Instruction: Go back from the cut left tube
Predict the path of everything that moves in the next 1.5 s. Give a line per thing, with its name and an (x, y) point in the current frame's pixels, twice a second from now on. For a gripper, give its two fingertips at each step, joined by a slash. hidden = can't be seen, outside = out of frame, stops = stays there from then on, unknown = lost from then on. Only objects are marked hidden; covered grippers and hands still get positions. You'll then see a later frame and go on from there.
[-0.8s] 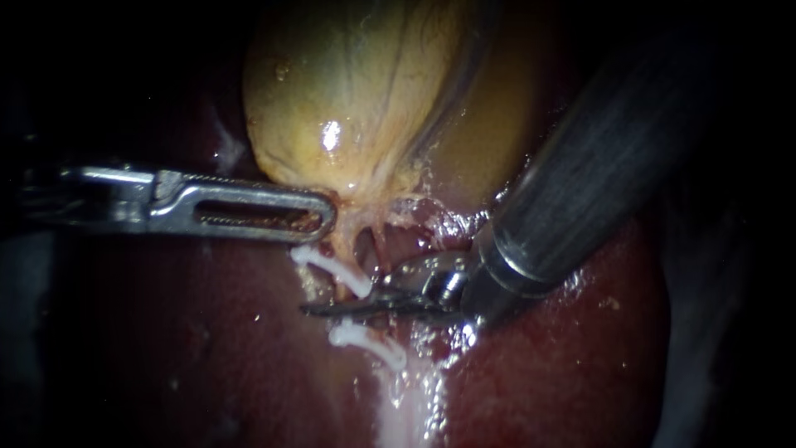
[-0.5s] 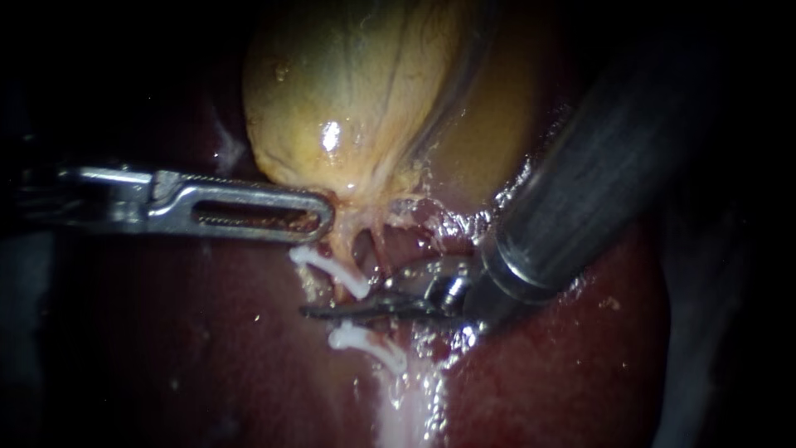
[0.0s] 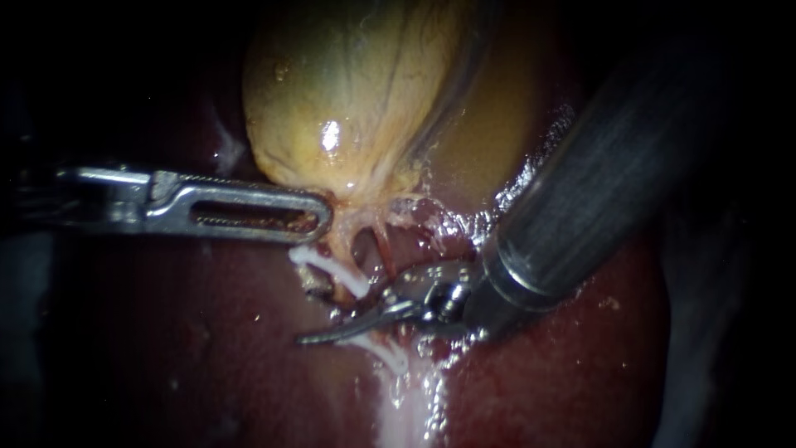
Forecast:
right gripper: (295, 340)/(306, 292) (345, 355)/(345, 311) (419, 327)/(413, 269) (493, 299)/(481, 227)

